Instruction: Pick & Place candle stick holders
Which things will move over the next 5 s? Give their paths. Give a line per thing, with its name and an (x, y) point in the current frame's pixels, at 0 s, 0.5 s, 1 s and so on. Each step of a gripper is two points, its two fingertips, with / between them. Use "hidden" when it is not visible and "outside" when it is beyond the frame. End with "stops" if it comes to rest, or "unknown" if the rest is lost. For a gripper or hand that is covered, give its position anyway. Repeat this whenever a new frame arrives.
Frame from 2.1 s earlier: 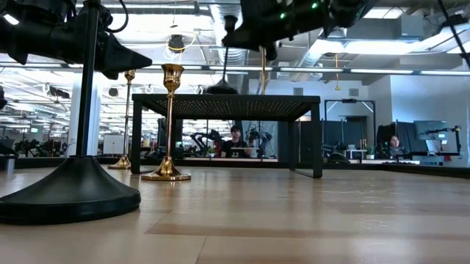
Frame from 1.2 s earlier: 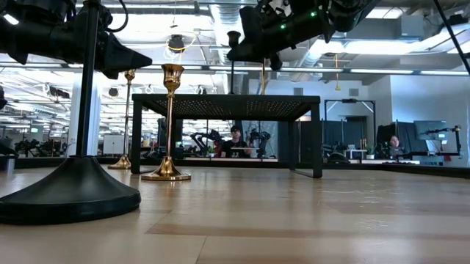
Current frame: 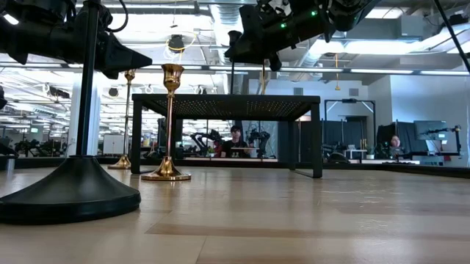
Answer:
robot's left gripper: (152, 65)/(152, 65) (152, 65)/(152, 65) (152, 65)/(152, 65) (152, 65)/(152, 65) (152, 65)/(152, 65) (145, 48)/(145, 48) (160, 17)/(160, 17) (185, 48)/(185, 48) (174, 39)/(174, 39) (139, 16)/(139, 16) (119, 55)/(119, 55)
robot's right gripper: (225, 56)/(229, 60) (228, 49)/(237, 58) (267, 31)/(270, 41) (300, 36)/(300, 36) (325, 46)/(325, 46) (330, 48)/(330, 48) (329, 50)/(329, 50) stops

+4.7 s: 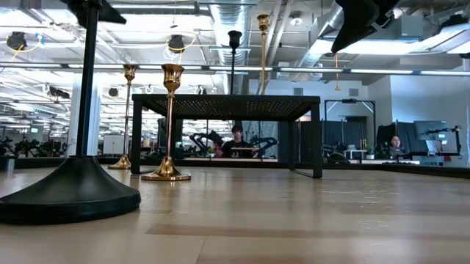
robot's left gripper: (127, 26)/(127, 26) (118, 58)/(118, 58) (121, 71)/(121, 71) (126, 62)/(126, 62) (106, 74)/(106, 74) (98, 75)/(98, 75) (100, 77)/(100, 77) (101, 98)/(101, 98) (95, 67)/(95, 67) (77, 59)/(77, 59) (81, 65)/(81, 64)

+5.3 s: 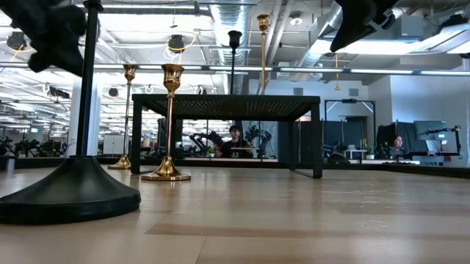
medium gold candlestick holder: (126, 117) (126, 117) (126, 117) (126, 117) (126, 117) (126, 117) (126, 117) (127, 117) (125, 99) (151, 71) (181, 49)
robot's left gripper: (88, 80)/(88, 80) (88, 79)/(88, 79) (88, 66)/(88, 66) (94, 71)/(94, 71) (109, 95)/(110, 95) (118, 105)/(123, 102) (128, 96)/(135, 91) (136, 105)/(139, 103) (136, 92)/(136, 91) (147, 34)/(147, 33) (192, 43)/(192, 43)

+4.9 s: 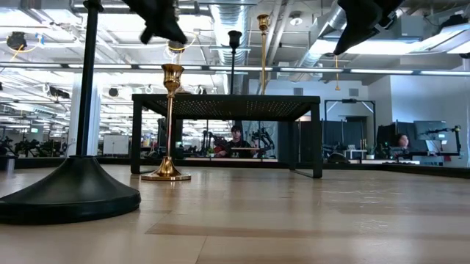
medium gold candlestick holder: (178, 48) (196, 51) (200, 55) (203, 56) (204, 58) stops
robot's left gripper: (185, 42)/(185, 42) (204, 40)/(204, 40) (208, 45)/(208, 45) (211, 45)/(211, 45) (212, 50)/(213, 49) (212, 49)/(213, 49) (213, 48)/(215, 47) (213, 48)/(215, 46) (212, 49)/(216, 45) (206, 48)/(211, 44) (196, 33)/(200, 27)

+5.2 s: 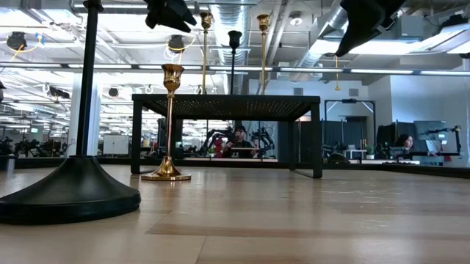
robot's left gripper: (188, 31)/(193, 25) (183, 51)/(183, 48) (197, 73)/(197, 73) (203, 72)/(203, 72) (211, 79)/(211, 79) (209, 81)/(209, 81) (207, 81)/(207, 81) (204, 83)/(204, 83) (216, 75)/(216, 75) (189, 50)/(189, 50) (146, 46)/(146, 46)
robot's right gripper: (337, 56)/(337, 56) (337, 56)/(337, 56) (337, 56)/(337, 56) (337, 56)/(337, 56) (336, 55)/(336, 55) (336, 56)/(336, 56) (336, 56)/(336, 56) (336, 55)/(336, 55) (336, 56)/(336, 56) (335, 53)/(335, 53) (333, 42)/(333, 42)

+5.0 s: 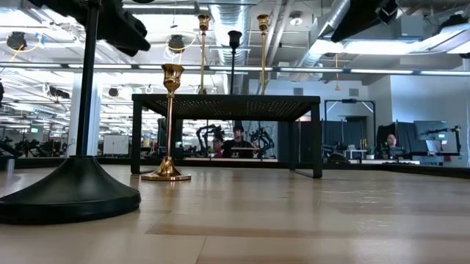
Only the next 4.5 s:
short gold candlestick holder: (168, 122) (168, 122) (168, 122) (172, 122) (176, 122) stops
robot's left gripper: (146, 46)/(146, 46) (117, 66)/(117, 66) (120, 65)/(118, 64) (140, 92)/(127, 88) (169, 102)/(159, 101) (167, 99)/(160, 94) (151, 84)/(147, 82) (161, 80)/(161, 80) (161, 88)/(161, 88) (169, 117)/(170, 117)

